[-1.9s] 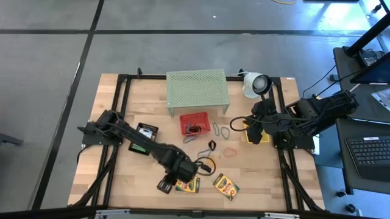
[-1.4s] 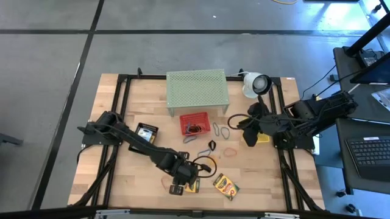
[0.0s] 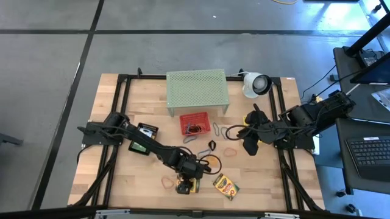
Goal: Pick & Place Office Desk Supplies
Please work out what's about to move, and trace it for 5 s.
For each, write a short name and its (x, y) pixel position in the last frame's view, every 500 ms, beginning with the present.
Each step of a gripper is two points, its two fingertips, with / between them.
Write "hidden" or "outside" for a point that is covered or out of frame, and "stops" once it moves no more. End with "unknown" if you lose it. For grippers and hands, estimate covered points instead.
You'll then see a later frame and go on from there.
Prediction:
yellow crayon box: (188, 184) (188, 184) (188, 185) (190, 187) (184, 181) (184, 175) (185, 169) (186, 166) (188, 163) (191, 160) (193, 157)
robot's left gripper: (194, 176)/(192, 186) (193, 177)/(190, 186) (190, 180)/(189, 184) (189, 181)/(189, 181) (189, 174)/(189, 174) (191, 163)/(191, 163) (190, 162)/(190, 162) (190, 160)/(190, 160) (191, 159)/(191, 159) (192, 155)/(192, 155) (192, 155)/(192, 155)
robot's right gripper: (237, 136)/(239, 133) (238, 138)/(239, 135) (239, 140)/(240, 137) (239, 140)/(240, 137) (239, 140)/(240, 137) (239, 140)/(240, 137) (238, 139)/(239, 136) (229, 151)/(231, 149) (219, 159)/(223, 157) (206, 161)/(209, 159) (200, 162)/(205, 159)

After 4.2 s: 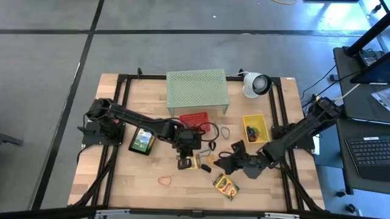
yellow crayon box: (189, 161) (192, 158) (195, 156) (196, 154) (196, 154) (197, 155) (197, 155) (198, 156) (199, 158) (207, 159) (211, 160)
robot's left gripper: (192, 156)/(192, 156) (192, 155)/(192, 155) (192, 155)/(192, 155) (189, 157)/(189, 157) (189, 158)/(189, 158) (193, 159)/(193, 159) (193, 159)/(193, 159) (191, 159)/(191, 159) (188, 158)/(188, 159) (194, 159)/(195, 160) (206, 163)/(205, 166)
robot's right gripper: (214, 162)/(218, 160) (200, 162)/(204, 160) (202, 162)/(207, 159) (206, 157)/(212, 154) (209, 154)/(215, 152) (207, 156)/(213, 154) (206, 153)/(210, 151) (208, 152)/(208, 151) (207, 155)/(207, 155) (209, 158)/(209, 158) (217, 164)/(217, 164)

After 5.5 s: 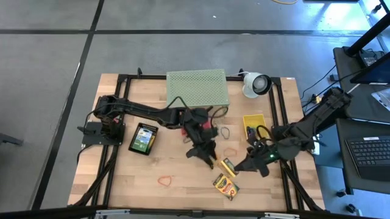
yellow crayon box: (228, 167) (225, 162) (225, 160) (227, 160) (224, 156) (220, 150) (220, 146) (176, 128) (153, 130) (146, 136) (144, 137)
robot's left gripper: (215, 161)/(211, 165) (225, 149)/(220, 155) (221, 150)/(216, 155) (221, 152)/(215, 157) (224, 155)/(217, 160) (219, 159)/(218, 159) (223, 153)/(223, 154) (177, 131)/(177, 132) (157, 138)/(158, 138) (148, 138)/(148, 138) (147, 140)/(148, 140)
robot's right gripper: (234, 169)/(234, 169) (235, 162)/(235, 162) (238, 166)/(238, 166) (237, 162)/(237, 162) (230, 154)/(230, 154) (229, 150)/(229, 150) (229, 141)/(228, 139) (232, 132)/(230, 129) stops

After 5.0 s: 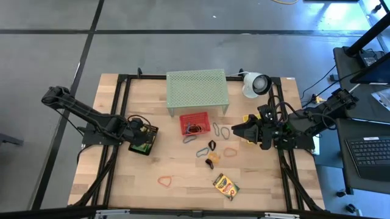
robot's left gripper: (147, 140)/(148, 140) (146, 141)/(148, 141) (145, 141)/(150, 142) (143, 139)/(150, 141) (140, 135)/(147, 136) (141, 136)/(148, 137) (139, 135)/(146, 137) (143, 131)/(150, 133) (182, 143)/(183, 145) (195, 145)/(195, 146) (180, 133)/(181, 135)
robot's right gripper: (233, 132)/(232, 128) (234, 132)/(232, 128) (234, 132)/(232, 128) (234, 132)/(232, 128) (234, 132)/(232, 128) (234, 132)/(232, 128) (234, 132)/(232, 128) (234, 132)/(232, 128) (231, 140)/(230, 134) (226, 142)/(229, 138) (218, 144)/(222, 140)

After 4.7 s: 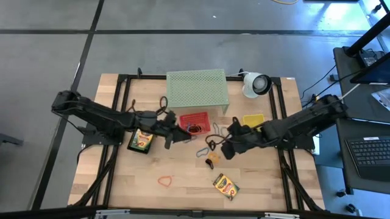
robot's left gripper: (192, 137)/(191, 139) (177, 132)/(178, 134) (174, 134)/(175, 136) (174, 137)/(174, 138) (171, 143)/(172, 145) (167, 153)/(167, 155) (165, 162)/(164, 164) (166, 162)/(165, 165) (166, 162)/(166, 165) (162, 170)/(162, 173) (162, 175)/(161, 178)
robot's right gripper: (223, 144)/(226, 141) (213, 145)/(219, 141) (213, 145)/(219, 142) (211, 143)/(214, 142) (212, 143)/(212, 143) (206, 131)/(206, 131) (203, 122)/(203, 122) (202, 119)/(202, 119) (196, 121)/(200, 118) (191, 126)/(195, 122) (191, 132)/(194, 126)

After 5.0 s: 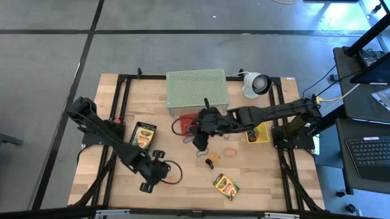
red rubber band: (165, 181) hidden hidden hidden hidden hidden hidden (196, 123) stops
robot's left gripper: (162, 175)/(161, 178) (162, 179)/(161, 186) (163, 177)/(161, 186) (164, 175)/(163, 181) (164, 175)/(164, 175) (173, 162)/(173, 162) (184, 130)/(184, 130) (192, 124)/(192, 124) (193, 125)/(193, 125) stops
robot's right gripper: (191, 132)/(194, 126) (206, 134)/(208, 129) (212, 138)/(215, 133) (215, 142)/(217, 137) (215, 143)/(218, 138) (221, 139)/(224, 134) (230, 131)/(233, 127) stops

